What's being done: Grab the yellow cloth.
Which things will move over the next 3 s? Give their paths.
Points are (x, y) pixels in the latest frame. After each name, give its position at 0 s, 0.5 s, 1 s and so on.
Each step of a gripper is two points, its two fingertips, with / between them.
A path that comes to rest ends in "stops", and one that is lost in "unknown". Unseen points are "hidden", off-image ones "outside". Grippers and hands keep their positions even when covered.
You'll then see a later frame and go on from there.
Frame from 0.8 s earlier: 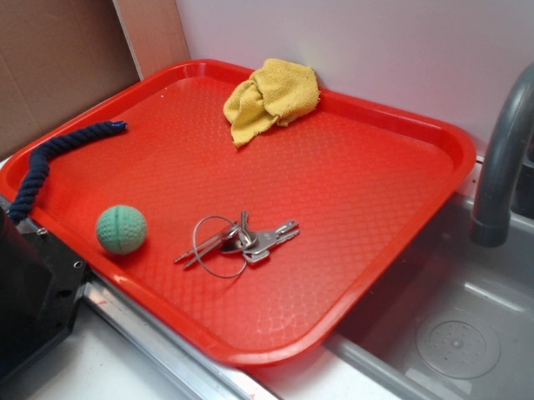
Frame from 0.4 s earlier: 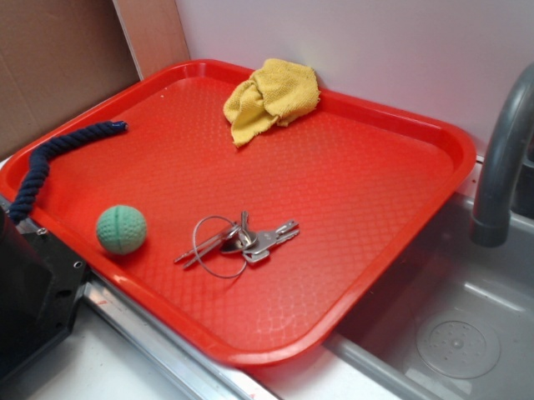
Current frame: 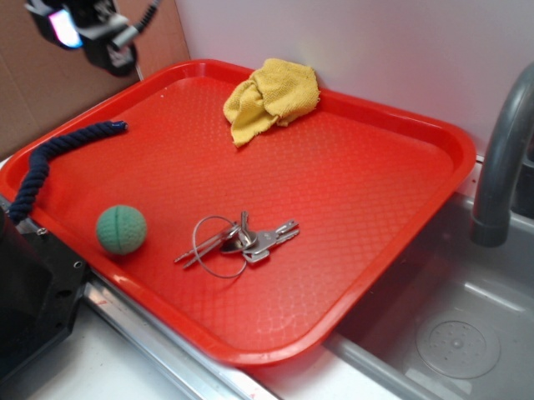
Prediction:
yellow cloth: (272, 97) (272, 97) (271, 98) (269, 99) (239, 77) (138, 24) (17, 1)
robot's right gripper: (74, 41)/(117, 59) (196, 87)/(235, 103) (248, 89)/(289, 106) (240, 108)/(271, 121) (229, 104)/(243, 109) (141, 22)/(153, 23) outside

